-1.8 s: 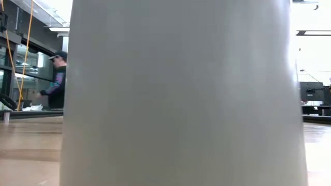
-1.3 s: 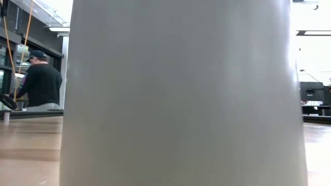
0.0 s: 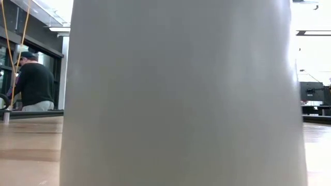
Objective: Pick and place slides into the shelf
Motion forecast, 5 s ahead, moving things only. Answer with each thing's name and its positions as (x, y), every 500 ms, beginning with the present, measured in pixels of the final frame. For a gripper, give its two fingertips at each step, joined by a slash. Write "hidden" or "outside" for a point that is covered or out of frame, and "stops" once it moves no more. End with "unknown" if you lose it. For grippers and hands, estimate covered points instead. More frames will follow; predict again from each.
left gripper: outside outside outside outside outside outside outside outside (119, 8)/(114, 15) (119, 26)/(114, 32) (118, 40)/(113, 45)
right gripper: outside outside outside outside outside outside outside (235, 10)/(241, 17) (235, 10)/(241, 17) (235, 12)/(241, 18) (235, 17)/(241, 23)

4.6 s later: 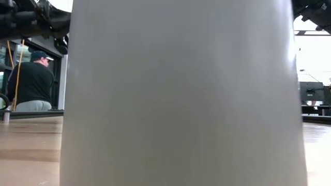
left gripper: (119, 30)/(114, 36) (118, 42)/(113, 48) (116, 52)/(111, 56) (114, 62)/(110, 65) (113, 68)/(109, 71) (113, 61)/(109, 65) (114, 60)/(110, 63) (114, 64)/(110, 67) stops
right gripper: (235, 12)/(241, 19) (235, 18)/(241, 24) (238, 33)/(243, 38) (242, 48)/(246, 53) (244, 60)/(248, 64) stops

